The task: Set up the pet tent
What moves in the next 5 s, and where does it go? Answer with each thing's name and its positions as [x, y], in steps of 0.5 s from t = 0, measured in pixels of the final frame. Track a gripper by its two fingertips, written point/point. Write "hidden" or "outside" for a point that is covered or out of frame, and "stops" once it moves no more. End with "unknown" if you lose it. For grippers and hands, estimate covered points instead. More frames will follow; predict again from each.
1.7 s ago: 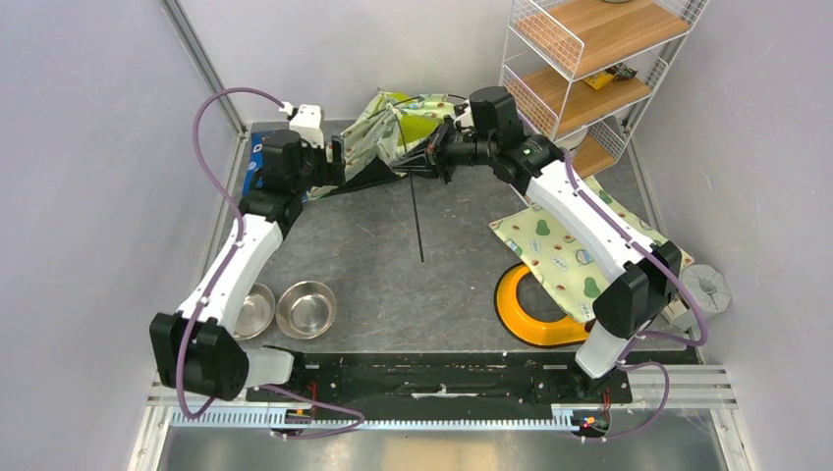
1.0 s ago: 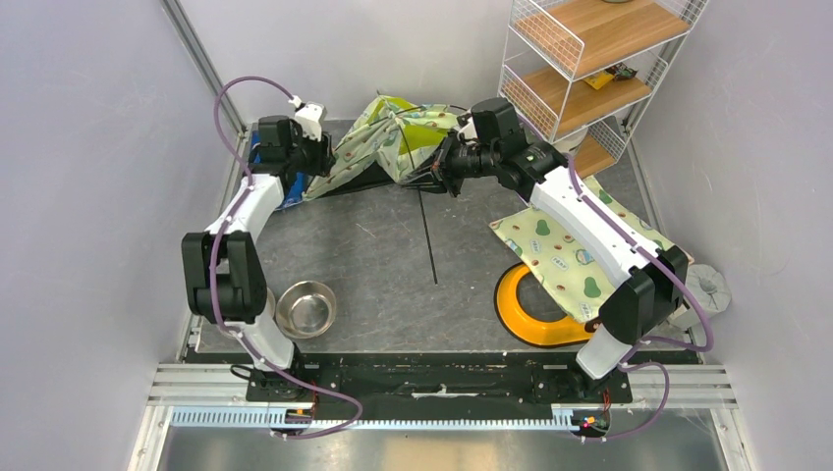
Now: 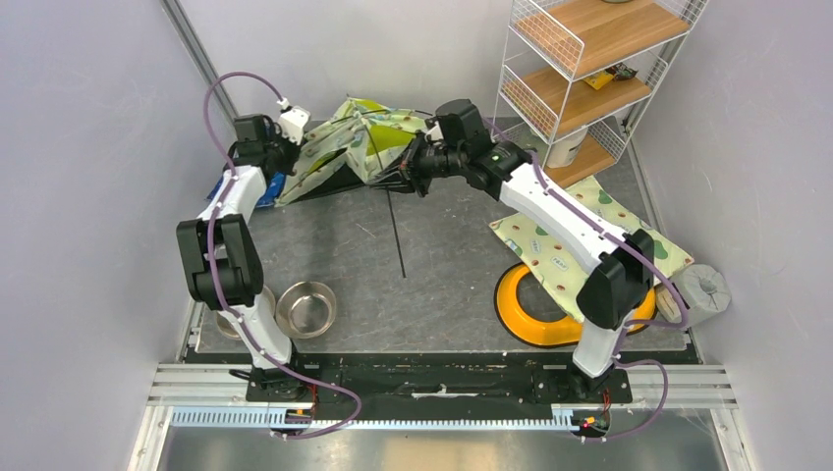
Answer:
green patterned pet tent: [364, 146] [368, 152] [374, 157] [382, 156] [385, 149] [387, 141] [390, 140] [392, 139] [392, 138] [392, 132] [393, 125]
robot's left gripper: [296, 157]/[296, 157] [305, 164]/[305, 164] [315, 174]/[315, 174] [317, 159]/[336, 175] [296, 128]/[324, 141] [309, 126]/[332, 127] [377, 186]/[388, 190] [392, 214]/[401, 214] [405, 221]/[405, 221] [405, 207]/[405, 207] [407, 189]/[407, 189]
robot's right gripper: [369, 186]/[369, 186] [367, 179]/[367, 179] [360, 169]/[363, 178] [367, 175]/[367, 175] [364, 171]/[364, 171] [363, 173]/[363, 173] [370, 181]/[370, 181] [371, 180]/[371, 180] [376, 171]/[390, 183] [399, 162]/[424, 182] [405, 208]/[428, 206]

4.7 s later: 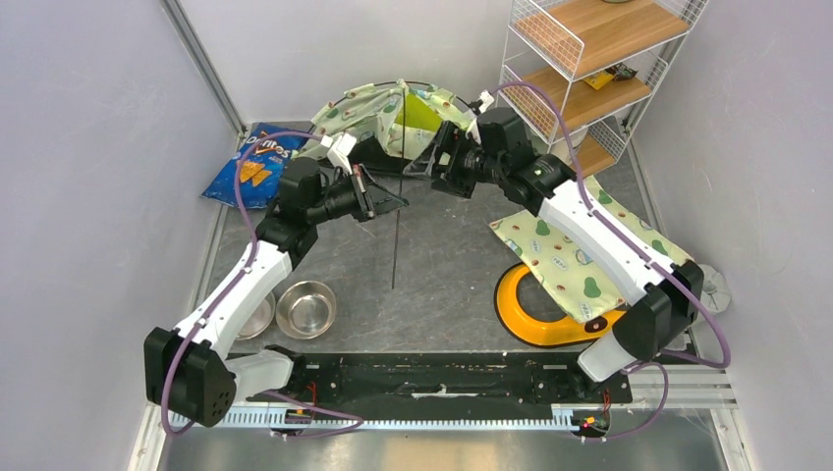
green patterned pet tent: [392, 129] [393, 122] [394, 119] [394, 117] [395, 120] [394, 120] [394, 120] [394, 120] [394, 116] [389, 112] [384, 112]
robot's left gripper: [406, 200]/[406, 200] [407, 180]/[407, 180] [408, 173]/[408, 173] [408, 172]/[408, 172] [383, 150]/[402, 145] [337, 136]/[359, 130] [358, 140]/[377, 138] [374, 126]/[381, 126] [379, 128]/[379, 128] [381, 136]/[381, 136] [385, 164]/[385, 164]
robot's right gripper: [406, 172]/[430, 185] [399, 228]/[418, 222] [400, 236]/[411, 232] [405, 236]/[405, 236] [403, 240]/[403, 240] [402, 238]/[402, 238] [401, 238]/[401, 238] [401, 237]/[401, 237] [392, 226]/[392, 226] [381, 236]/[381, 236] [385, 213]/[385, 213]

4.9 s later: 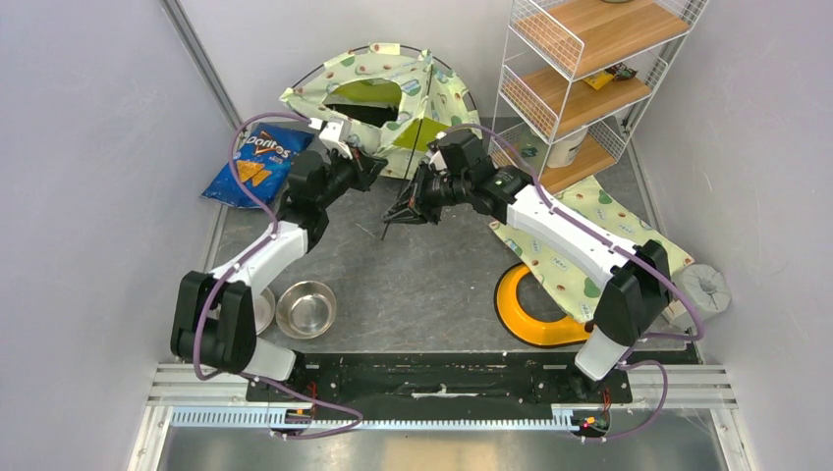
green patterned pet tent: [384, 111] [384, 126] [386, 126] [385, 126] [383, 128] [382, 129] [381, 127] [384, 120] [381, 121] [379, 125] [402, 131]
robot's left gripper: [386, 159]/[386, 159] [378, 183]/[378, 183] [376, 189]/[376, 189] [374, 193]/[374, 193] [369, 201]/[369, 201] [363, 205]/[363, 205] [359, 205]/[359, 205] [367, 192]/[367, 192] stops
robot's right gripper: [385, 218]/[385, 218] [382, 180]/[382, 180] [377, 174]/[377, 174] [374, 172]/[374, 172] [370, 170]/[370, 170] [367, 169]/[367, 169] [366, 163]/[366, 163] [375, 155]/[375, 155] [360, 167]/[360, 167] [356, 182]/[362, 183] [369, 191]/[382, 192]

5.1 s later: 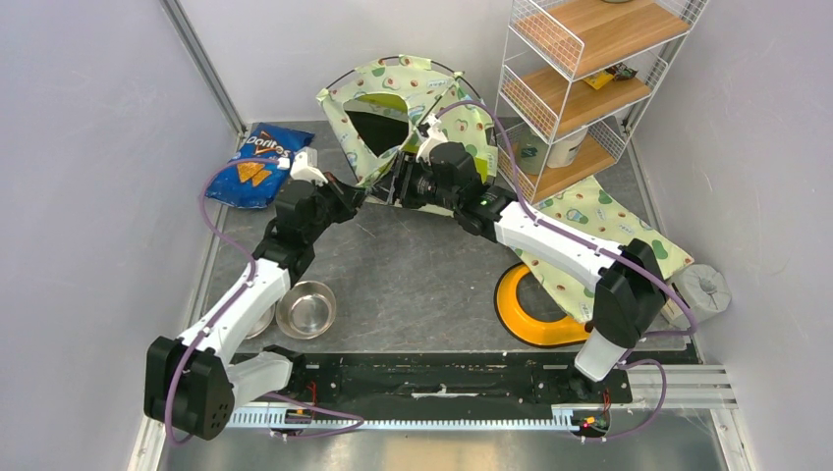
green patterned pet tent: [409, 133] [410, 134] [413, 134] [422, 135] [408, 128] [404, 120] [407, 115] [415, 116] stops
robot's right gripper: [368, 192]/[383, 193] [363, 198]/[370, 198] [363, 198]/[363, 198] [381, 187]/[381, 187] [382, 177]/[382, 177] [380, 170]/[380, 170] [371, 153]/[371, 153] [381, 143]/[381, 143] [387, 143]/[387, 143] [390, 145]/[390, 145] [395, 147]/[395, 147]

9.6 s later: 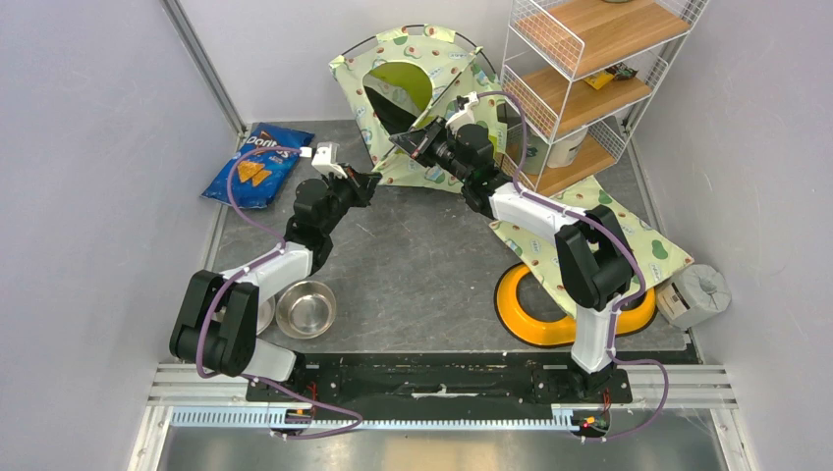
green patterned pet tent: [420, 108] [420, 108] [420, 108] [420, 109] [419, 109] [418, 111] [416, 114] [412, 118] [407, 122] stops
robot's left gripper: [378, 175]/[378, 175] [378, 174]/[378, 174] [378, 174]/[378, 174] [377, 175]/[377, 175] [376, 174]/[376, 174] [376, 179]/[376, 179] [376, 183]/[376, 183] [375, 189]/[375, 189] [371, 193]/[371, 193] [371, 202]/[371, 202] [362, 213]/[371, 215]
robot's right gripper: [396, 135]/[396, 135] [396, 133]/[396, 133] [397, 135]/[397, 135] [398, 138]/[398, 138] [395, 139]/[395, 139] [393, 143]/[393, 143] [386, 148]/[386, 148] [385, 159]/[385, 159] [378, 165]/[378, 165] [369, 175]/[369, 175] [371, 179]/[371, 179]

